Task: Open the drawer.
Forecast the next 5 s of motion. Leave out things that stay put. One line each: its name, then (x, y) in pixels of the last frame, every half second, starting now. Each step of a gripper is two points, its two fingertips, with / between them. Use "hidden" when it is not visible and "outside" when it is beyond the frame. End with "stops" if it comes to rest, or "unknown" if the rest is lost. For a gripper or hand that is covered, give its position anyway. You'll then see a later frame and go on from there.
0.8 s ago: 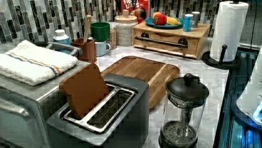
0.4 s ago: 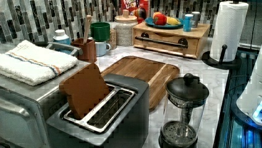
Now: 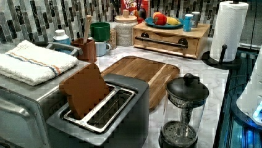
robot gripper: (119, 14)/(138, 11) (130, 19)/(144, 16) (146, 17)/(155, 15) (154, 17)/(163, 14) (150, 20)/(160, 18) (150, 25)/(158, 22) (151, 32)/(158, 28) (155, 42)/(162, 36) (159, 52)/(167, 44) (158, 53)/(166, 46) (155, 53)/(165, 46)

